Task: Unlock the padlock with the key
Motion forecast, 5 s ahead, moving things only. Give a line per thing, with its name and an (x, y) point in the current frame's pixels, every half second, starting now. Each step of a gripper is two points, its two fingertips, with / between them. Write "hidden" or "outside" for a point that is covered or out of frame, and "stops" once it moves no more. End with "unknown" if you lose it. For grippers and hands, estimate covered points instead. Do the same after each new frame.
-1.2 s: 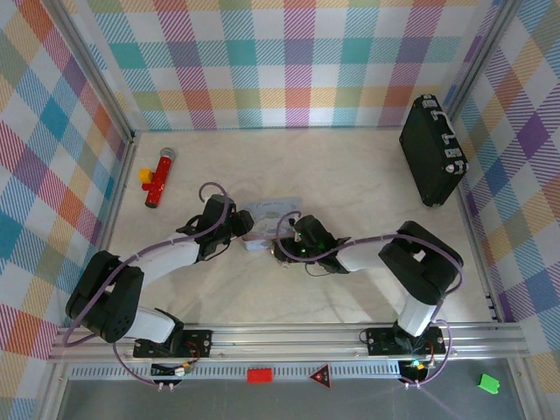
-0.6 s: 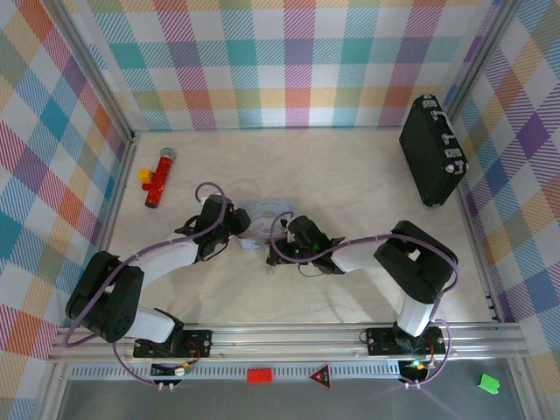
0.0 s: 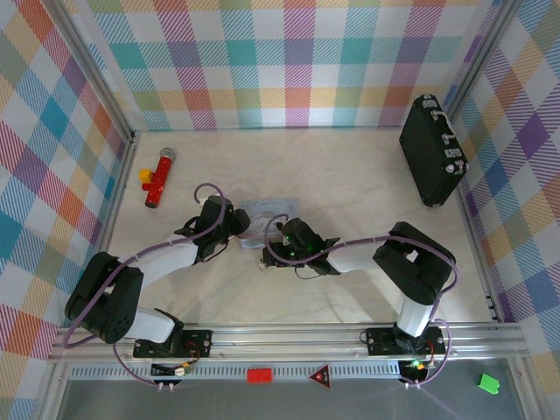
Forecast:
small padlock with key: (264, 260) hidden (267, 257) (275, 256) (287, 253) (298, 249) hidden (347, 234) stops
robot's left gripper: (234, 224)/(244, 218) (234, 224)/(244, 219) (235, 226)/(245, 221) (239, 229)/(248, 223) (238, 231)/(248, 226) (212, 230)/(227, 227) (175, 242)/(201, 237) (169, 245)/(198, 238) (168, 246)/(199, 239) (164, 243)/(197, 235) (158, 221)/(192, 211)
robot's right gripper: (264, 256)/(272, 256) (259, 259)/(267, 258) (273, 253)/(275, 254) (278, 252)/(280, 253) (287, 254)/(288, 255) (314, 241)/(316, 241) (349, 231)/(351, 230) (352, 230)/(353, 230) (345, 234)/(353, 234) (349, 223)/(367, 222) (363, 200)/(397, 198)

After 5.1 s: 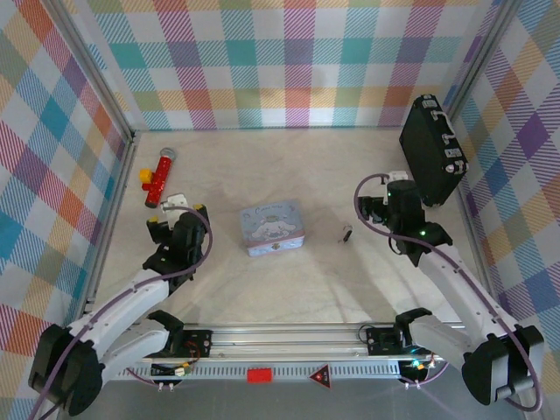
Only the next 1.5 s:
robot's left gripper: (157, 217)/(191, 208) (173, 215)/(204, 213) (173, 211)/(203, 207) (175, 211)/(204, 207)
robot's right gripper: (366, 199)/(400, 198) (375, 208)/(407, 209) (371, 205)/(400, 205) (371, 202)/(400, 203)

